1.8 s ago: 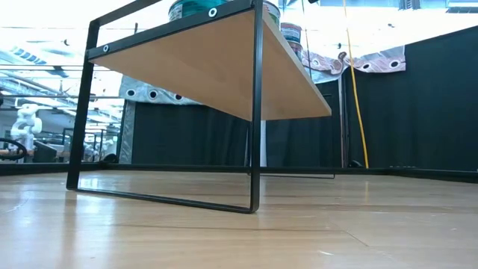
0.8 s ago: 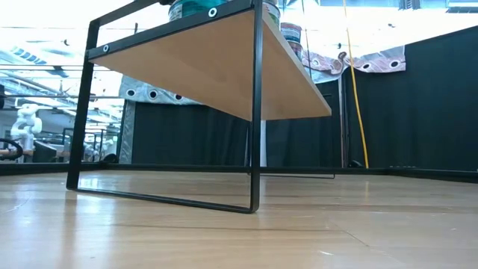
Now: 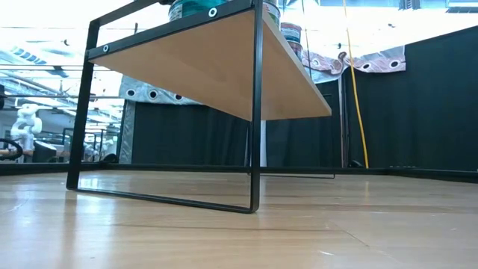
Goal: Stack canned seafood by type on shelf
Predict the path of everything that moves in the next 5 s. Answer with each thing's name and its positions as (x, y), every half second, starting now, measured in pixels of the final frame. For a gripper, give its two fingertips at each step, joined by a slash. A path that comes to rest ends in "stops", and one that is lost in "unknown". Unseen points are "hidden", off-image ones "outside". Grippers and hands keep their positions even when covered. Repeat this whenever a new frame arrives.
robot's left gripper: (228, 5)/outside (228, 5)/outside (228, 7)/outside (230, 10)/outside (235, 10)/outside outside outside outside outside outside outside
robot's right gripper: outside outside outside outside outside outside outside outside/(347, 15) outside/(348, 22) outside/(346, 1) outside

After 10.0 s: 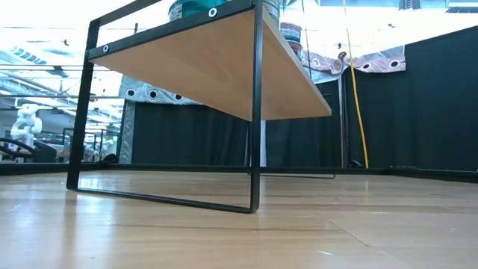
red and blue seafood can: hidden hidden hidden (287, 0) (289, 5) (290, 11) (288, 13) stops
robot's right gripper: outside outside outside outside outside (285, 6)/outside (282, 17)/(277, 6) (279, 24)/(273, 13) (281, 24)/(274, 11) (286, 16)/outside (284, 15)/(278, 1)

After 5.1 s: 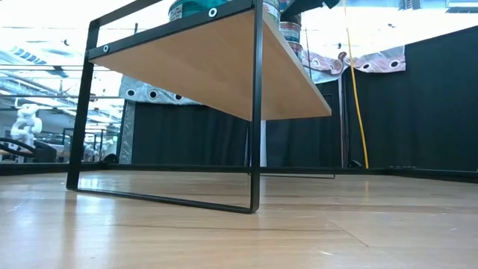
robot's left gripper: outside outside outside outside outside outside outside (129, 12)/(129, 12) (124, 31)/(124, 31) (125, 44)/(125, 44) (118, 55)/(118, 55)
robot's right gripper: (283, 15)/(278, 2) (281, 15)/(277, 5) (278, 14)/(275, 11) outside outside outside (382, 4)/(382, 4) (381, 22)/(381, 22) (391, 45)/(391, 45) (391, 54)/(391, 54) (392, 54)/(392, 54)

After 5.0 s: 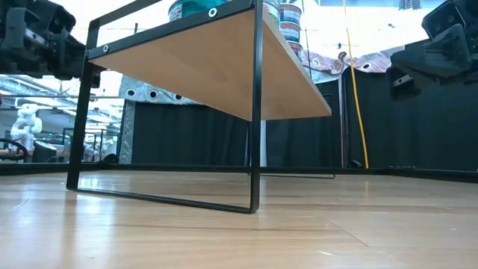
robot's left gripper: (118, 56)/(118, 55) (122, 62)/(122, 62) (120, 63)/(120, 63) (119, 62)/(119, 62) (119, 62)/(119, 62) (120, 64)/(120, 64) (121, 65)/(121, 65) (120, 65)/(120, 65) (117, 64)/(116, 64) stops
robot's right gripper: (392, 55)/(392, 55) (402, 47)/(402, 47) (423, 25)/(423, 25) (400, 47)/(400, 47) (383, 63)/(383, 63) (381, 69)/(381, 69) (380, 65)/(380, 65) stops

